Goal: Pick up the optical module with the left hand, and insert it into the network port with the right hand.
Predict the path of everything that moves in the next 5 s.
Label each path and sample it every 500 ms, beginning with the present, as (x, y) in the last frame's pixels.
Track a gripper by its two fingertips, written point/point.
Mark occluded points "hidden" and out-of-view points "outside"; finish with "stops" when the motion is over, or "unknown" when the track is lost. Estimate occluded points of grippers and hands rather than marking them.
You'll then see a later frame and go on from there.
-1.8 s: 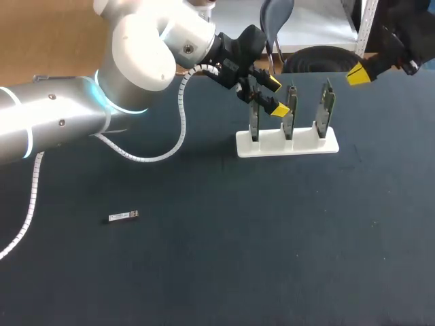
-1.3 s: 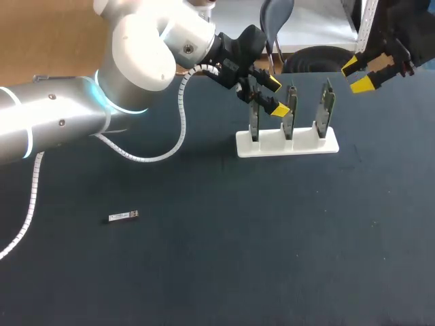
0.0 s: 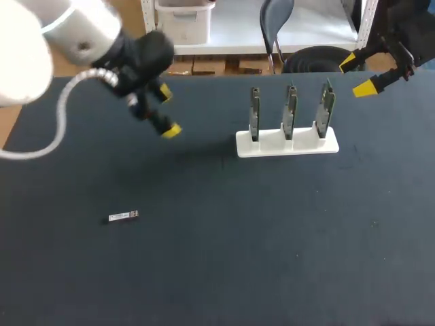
small silver optical module: (124, 216) (124, 216) (124, 216) (124, 216) (124, 216) (124, 216) (124, 216) (124, 216) (124, 172) (148, 81) (214, 33)
robot's left gripper: (165, 101)/(174, 132) (108, 174)/(117, 212) (108, 195)/(114, 235) (108, 201)/(111, 238) (109, 204)/(112, 240) (113, 204)/(115, 239) (113, 207)/(115, 241) (115, 217)/(116, 226) (120, 191)/(121, 195) (129, 83)/(132, 88) (212, 10)/(215, 15)

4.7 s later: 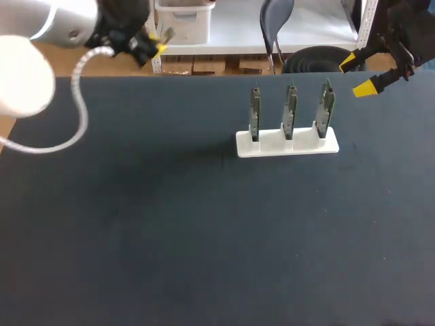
small silver optical module: (163, 41) (248, 28) (318, 22) (330, 40) (341, 53) (345, 57) (344, 60) stops
robot's left gripper: (155, 48)/(158, 52) (255, 5)/(257, 10) (316, 28)/(317, 32) (328, 49)/(329, 53) (341, 60)/(343, 64) (345, 63)/(346, 67) (343, 64)/(344, 68) (340, 67)/(341, 71) stops
robot's right gripper: (353, 92)/(341, 70) (353, 92)/(341, 70) (353, 92)/(341, 70) (353, 92)/(341, 70) (353, 92)/(341, 70) (353, 92)/(341, 70) (353, 92)/(341, 70) (353, 92)/(341, 70) (353, 92)/(341, 70) (353, 91)/(341, 69) (355, 70)/(344, 46)

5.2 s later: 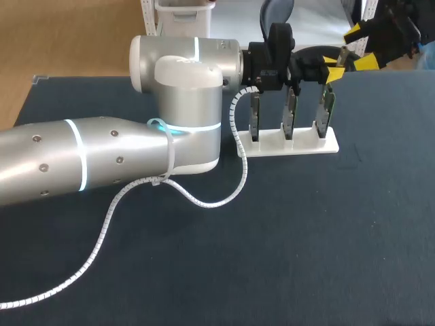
robot's left gripper: (339, 68)/(341, 71) (339, 68)/(341, 71) (339, 68)/(341, 71) (339, 68)/(341, 71) (339, 68)/(341, 71) (337, 63)/(342, 75) (329, 61)/(340, 87) (318, 73)/(327, 98) (319, 78)/(328, 102) (316, 80)/(325, 103) (315, 81)/(324, 105)
robot's right gripper: (354, 65)/(344, 41) (347, 62)/(336, 39) (342, 64)/(332, 41) (344, 63)/(334, 40) (341, 56)/(337, 46) (339, 56)/(337, 52) stops

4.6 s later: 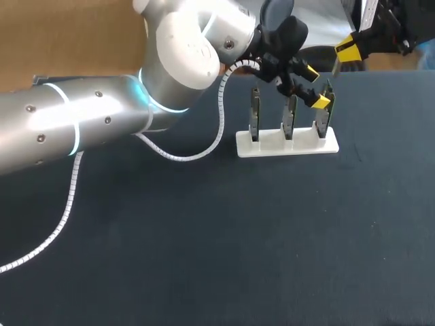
small silver optical module: (338, 62) (339, 62) (340, 62) (338, 69) (336, 77) (334, 78) (333, 79) (331, 79) stops
robot's right gripper: (338, 56)/(336, 52) (338, 56)/(337, 52) (339, 56)/(337, 53) (338, 63)/(336, 59) (334, 71)/(332, 67) (333, 73)/(331, 69) (329, 74)/(328, 70) (331, 74)/(330, 70) (333, 74)/(331, 70) (333, 78)/(331, 74) (340, 74)/(331, 52)

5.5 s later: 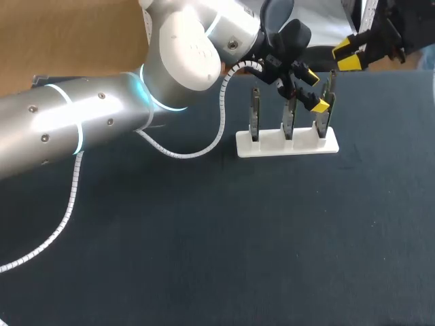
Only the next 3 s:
small silver optical module: (331, 83) (330, 86) (330, 89) (329, 92) (328, 93) stops
robot's right gripper: (338, 65)/(333, 55) (333, 65)/(333, 65) (332, 74)/(332, 74) (331, 84)/(331, 84) (329, 86)/(329, 85) stops

